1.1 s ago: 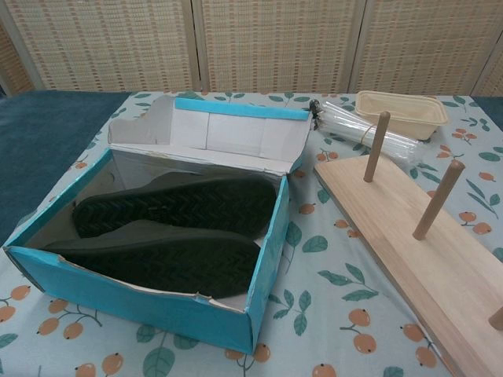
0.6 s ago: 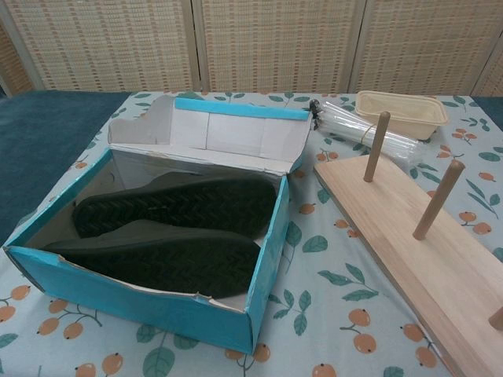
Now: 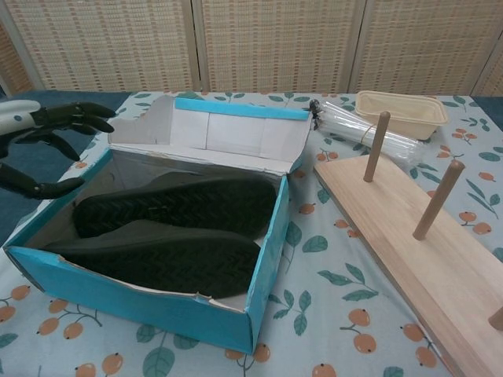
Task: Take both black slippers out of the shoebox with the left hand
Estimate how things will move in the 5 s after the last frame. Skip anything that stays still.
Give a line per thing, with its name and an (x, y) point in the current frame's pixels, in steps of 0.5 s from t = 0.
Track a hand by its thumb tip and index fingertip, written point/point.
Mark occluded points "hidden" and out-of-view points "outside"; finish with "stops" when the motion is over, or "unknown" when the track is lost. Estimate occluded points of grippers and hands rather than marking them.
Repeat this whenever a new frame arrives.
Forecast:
black slipper: (174, 207) (174, 207) (174, 209) (170, 201) (128, 139) (61, 73) (20, 84) (3, 129) (9, 144) (17, 156) (17, 158)
left robot hand: (83, 181)/(116, 115) (130, 214)/(160, 152) (130, 230)/(160, 178) (134, 214)/(151, 178) (97, 148)/(107, 114) outside outside outside (12, 150)/(32, 82) (72, 182)/(107, 114) (131, 227)/(167, 158)

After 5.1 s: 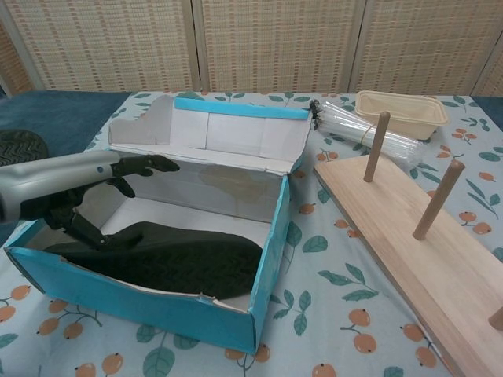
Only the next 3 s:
black slipper: (160, 260) (160, 260) (158, 256) (149, 214) (111, 107) (41, 90) (25, 131)
left robot hand: (143, 236)/(179, 167) (153, 240)/(193, 163) (151, 257)/(190, 190) (137, 219)/(158, 182) (115, 126)/(126, 77) outside outside

